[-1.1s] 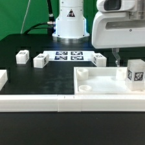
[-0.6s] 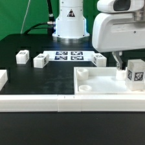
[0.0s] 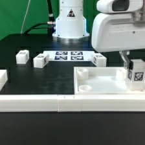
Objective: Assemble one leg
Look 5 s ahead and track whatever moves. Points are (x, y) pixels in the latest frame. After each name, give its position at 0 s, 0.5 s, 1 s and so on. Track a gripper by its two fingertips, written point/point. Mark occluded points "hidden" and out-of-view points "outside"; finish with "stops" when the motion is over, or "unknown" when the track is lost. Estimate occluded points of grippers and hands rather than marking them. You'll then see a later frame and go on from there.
gripper: (132, 68)/(144, 67) (130, 68)/(143, 69) (132, 67)/(142, 70) (134, 66)/(140, 70) (125, 66)/outside (122, 69)/outside (121, 71)/outside (127, 71)/(144, 70) (129, 70)/(143, 71) (130, 69)/(141, 72) (133, 68)/(138, 72)

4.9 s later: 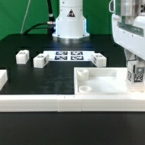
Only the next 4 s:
white table leg with tags: (135, 76) (136, 76) (136, 76) (136, 76) (136, 76) (134, 77) (131, 77) (127, 76) (124, 75)
white square tabletop: (109, 83) (109, 83) (109, 83) (109, 83) (109, 83) (108, 83) (106, 82) (103, 82) (101, 81)
gripper: (133, 68)/(139, 72) (134, 68)/(138, 72) (128, 67)/outside (125, 67)/outside (121, 69)/outside (124, 69)/outside (127, 69)/(141, 70) (117, 67)/(129, 70) (110, 66)/(135, 72)

